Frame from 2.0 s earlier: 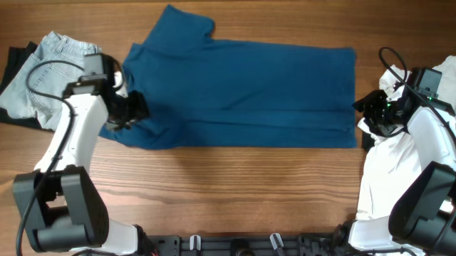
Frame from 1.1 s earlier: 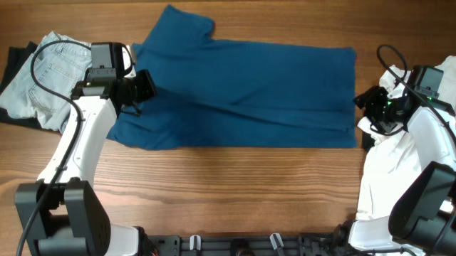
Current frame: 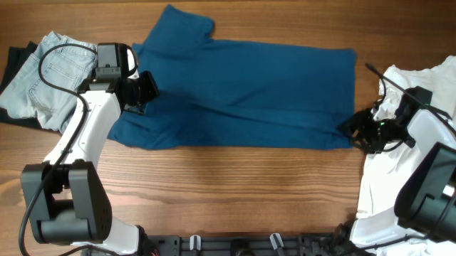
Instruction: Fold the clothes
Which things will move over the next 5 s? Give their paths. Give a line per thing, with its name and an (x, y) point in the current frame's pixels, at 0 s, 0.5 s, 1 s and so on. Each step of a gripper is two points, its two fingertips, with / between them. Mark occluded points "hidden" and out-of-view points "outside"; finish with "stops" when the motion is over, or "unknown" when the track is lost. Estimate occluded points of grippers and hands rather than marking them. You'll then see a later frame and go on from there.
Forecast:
robot's left gripper: (151, 90)/(151, 90) (151, 90)/(152, 90) (152, 91)/(152, 91) (141, 91)/(156, 85) (126, 106)/(143, 98) (175, 94)/(175, 94) (147, 113)/(164, 113) (144, 91)/(144, 91) (130, 105)/(143, 102) (145, 80)/(145, 80) (110, 95)/(138, 84)
robot's right gripper: (338, 129)/(348, 141) (339, 122)/(348, 132) (345, 124)/(345, 124) (347, 87)/(355, 98) (334, 124)/(346, 138) stops

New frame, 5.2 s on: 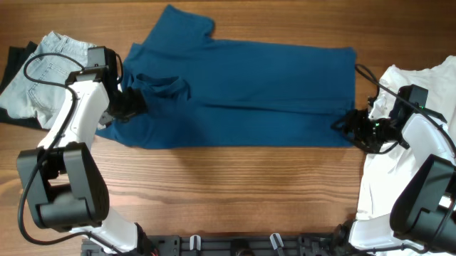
blue polo shirt: (229, 90) (229, 90) (219, 107) (215, 113) (215, 113) (215, 113) (215, 113) (215, 116) (213, 121) (209, 132) (207, 138)
robot's left gripper: (112, 119)/(141, 108) (121, 127)/(127, 124) (81, 145)/(94, 133) (94, 121)/(111, 108) (117, 110)/(136, 102) (139, 32)/(161, 30) (155, 43)/(158, 43) (149, 31)/(149, 31) (137, 42)/(138, 42) (98, 102)/(98, 102) (88, 118)/(102, 113)
robot's right gripper: (333, 126)/(348, 139) (340, 138)/(351, 149) (343, 154)/(354, 166) (321, 138)/(329, 146) (334, 118)/(337, 124) (353, 78)/(358, 83) (343, 84)/(350, 89) (336, 81)/(346, 88) (348, 75)/(348, 76) (357, 135)/(357, 135) (348, 132)/(370, 144)

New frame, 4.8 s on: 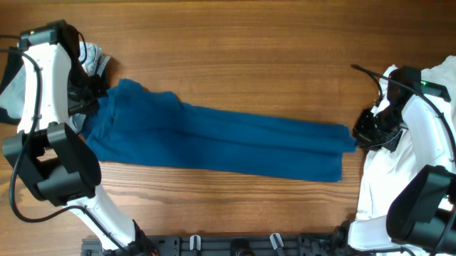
blue polo shirt: (207, 138) (207, 138) (207, 138) (207, 139) (209, 139) (212, 139) (214, 138) (210, 131) (219, 123) (241, 119) (211, 121)
robot's left gripper: (96, 114)/(96, 114) (87, 108)/(100, 103) (122, 76)/(142, 74) (127, 91)/(127, 91) (125, 123)/(134, 120) (166, 126)/(166, 126) (154, 122)/(166, 120) (135, 114)/(135, 114) (142, 106)/(157, 98) (119, 93)/(140, 85) (117, 97)/(139, 89)
robot's right gripper: (357, 144)/(360, 146) (336, 135)/(356, 150) (346, 117)/(367, 135) (346, 118)/(367, 136) (346, 116)/(368, 134) (346, 116)/(368, 134) (337, 123)/(357, 139) (315, 115)/(315, 115) (321, 102)/(335, 112) (357, 96)/(358, 96) (238, 105)/(243, 106)

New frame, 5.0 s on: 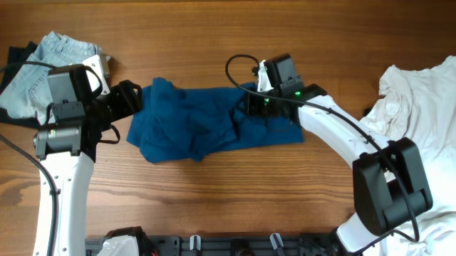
blue polo shirt: (211, 121) (211, 121) (218, 123) (211, 126) (203, 128) (191, 123) (183, 118) (192, 121) (192, 120) (209, 121) (204, 120)
robot's left gripper: (117, 97)/(139, 89) (124, 131)/(154, 118) (167, 126)/(168, 125) (137, 132)/(160, 118) (170, 130)/(171, 129) (193, 101)/(195, 101) (137, 101)/(138, 101) (193, 117)/(208, 116) (172, 98)/(172, 98) (222, 135)/(227, 135) (149, 145)/(151, 144)
robot's right gripper: (238, 105)/(243, 106) (269, 93)/(289, 99) (271, 97)/(292, 102) (271, 97)/(292, 103) (271, 99)/(293, 104) (270, 99)/(293, 105) (270, 100)/(293, 105) (271, 102)/(294, 107) (271, 102)/(294, 107) (267, 99)/(290, 102) (209, 136)/(213, 137)

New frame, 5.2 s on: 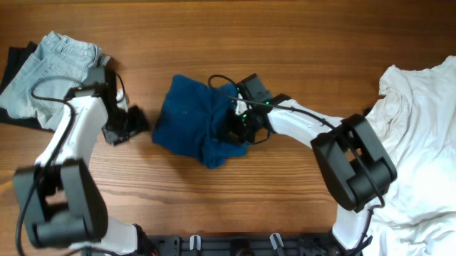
blue polo shirt: (202, 119) (208, 119) (181, 108) (59, 50) (69, 5) (73, 10) (77, 15) (63, 35) (48, 55) (47, 41) (45, 76)
folded light-blue jeans: (54, 83) (54, 83) (54, 83) (54, 83) (54, 83) (54, 83) (54, 83) (52, 95) (50, 106) stops
folded black garment: (51, 87) (51, 87) (51, 87) (51, 87) (51, 87) (51, 87) (51, 87) (49, 98) (47, 108) stops
robot's left gripper: (130, 140)/(148, 132) (176, 121)/(198, 116) (161, 84)/(163, 83) (42, 82)/(44, 78) outside (38, 72)/(41, 69) outside (32, 78)/(35, 75) (23, 51)/(26, 49) outside (18, 84)/(23, 81)
robot's right gripper: (216, 136)/(220, 138) (237, 121)/(242, 124) (276, 92)/(282, 97) (284, 87)/(292, 92) (287, 90)/(296, 96) (286, 92)/(296, 98) (286, 92)/(296, 98) (286, 96)/(295, 102) stops

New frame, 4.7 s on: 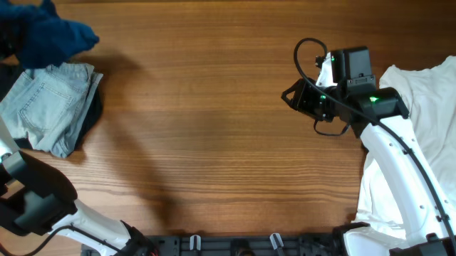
blue polo shirt: (46, 36) (43, 81) (39, 95) (42, 99) (39, 100) stops
robot's left gripper: (16, 23)/(20, 22) (13, 103)/(18, 100) outside (40, 128)/(41, 127) (57, 97)/(74, 87) (109, 109)/(157, 120) (109, 109)/(157, 120) (109, 109)/(157, 120) (109, 109)/(157, 120) (105, 111)/(150, 119) (128, 133)/(165, 140)
robot's right gripper: (285, 97)/(297, 103) (285, 96)/(297, 102) (283, 94)/(297, 100) (284, 96)/(298, 102) (294, 86)/(314, 84) (313, 116)/(353, 106) (315, 109)/(362, 89) (319, 131)/(352, 130) stops

